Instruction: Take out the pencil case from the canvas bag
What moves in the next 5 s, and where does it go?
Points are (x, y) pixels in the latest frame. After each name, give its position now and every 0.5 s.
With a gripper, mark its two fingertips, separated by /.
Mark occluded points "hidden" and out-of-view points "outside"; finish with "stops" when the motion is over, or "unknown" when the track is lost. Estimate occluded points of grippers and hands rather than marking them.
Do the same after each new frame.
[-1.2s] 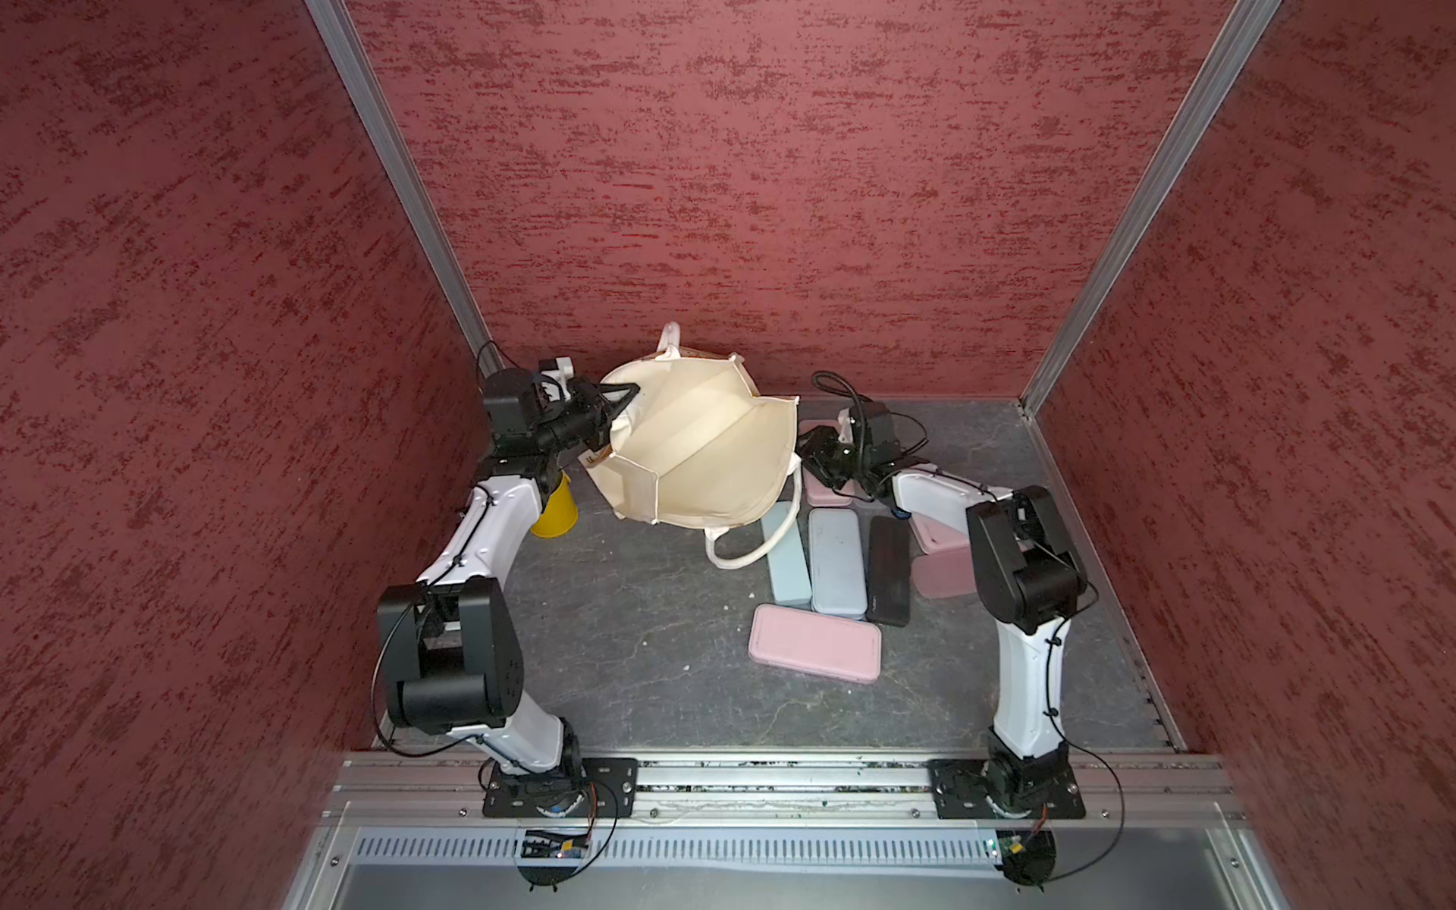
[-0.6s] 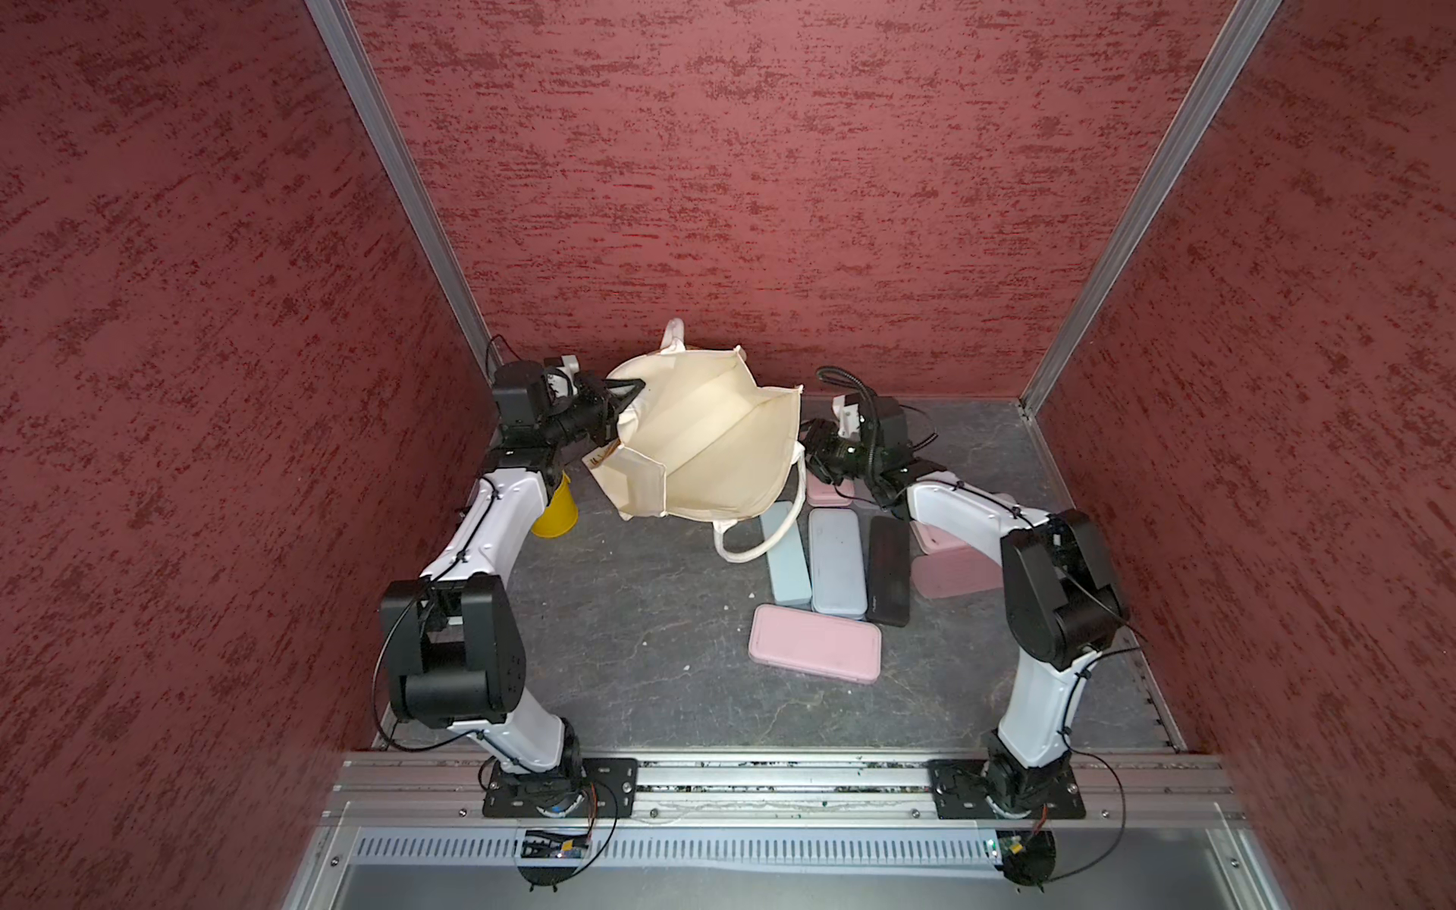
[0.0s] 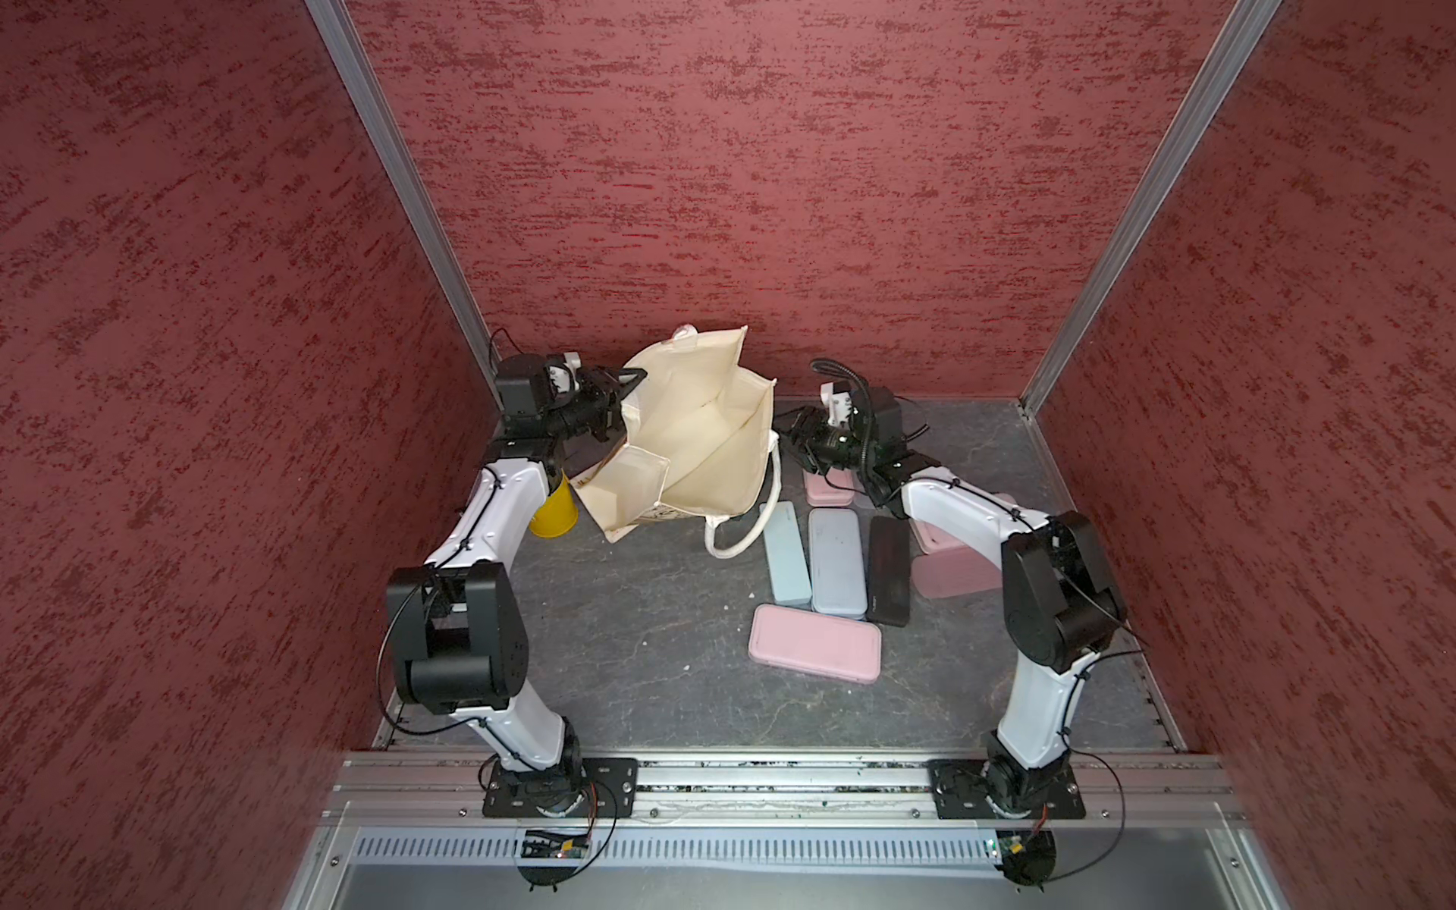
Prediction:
cream canvas tote bag: (685, 439) (683, 435) (660, 419) stops
left gripper: (646, 371)/(632, 394) (630, 344)/(614, 384) (589, 339)/(571, 382) (549, 373)/(541, 410) (544, 415)/(541, 448) (541, 457)/(544, 487) (568, 491)/(573, 524) (595, 511)/(605, 551) (602, 520)/(606, 560) (612, 517)/(611, 557) (627, 511)/(627, 551)
right gripper: (773, 421)/(778, 432) (769, 416)/(773, 425) (739, 391)/(746, 403) (724, 387)/(738, 407) (768, 397)/(784, 419) (817, 407)/(835, 432) (894, 431)/(900, 457) (939, 488)/(930, 515) (945, 515)/(937, 547) stops

